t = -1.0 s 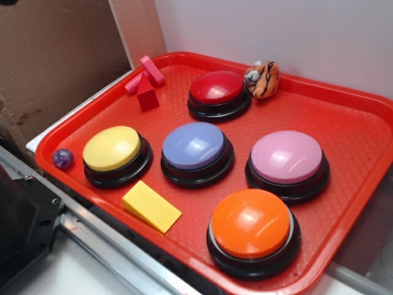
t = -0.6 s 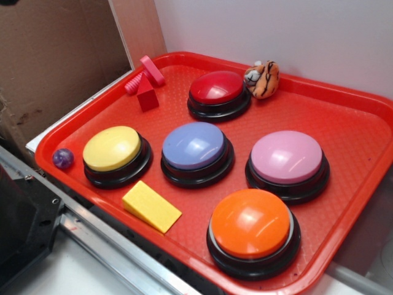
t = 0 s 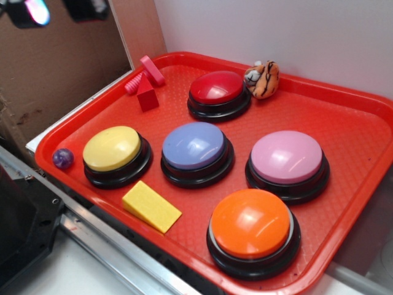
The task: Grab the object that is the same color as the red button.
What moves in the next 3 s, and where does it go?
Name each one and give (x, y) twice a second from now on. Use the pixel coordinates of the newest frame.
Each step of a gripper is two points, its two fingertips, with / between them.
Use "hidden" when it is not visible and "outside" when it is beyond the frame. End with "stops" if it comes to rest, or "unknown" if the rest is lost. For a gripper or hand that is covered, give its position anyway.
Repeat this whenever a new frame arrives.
red triangular block: (147, 94) (147, 94) (147, 94) (147, 94) (145, 94) (134, 80) (128, 54)
robot's right gripper: (49, 30)/(96, 24) (107, 66)/(151, 51) (124, 98)/(164, 80) (127, 112)/(164, 95) (130, 111)/(162, 97) (130, 94)/(159, 86) (114, 47)/(143, 43)

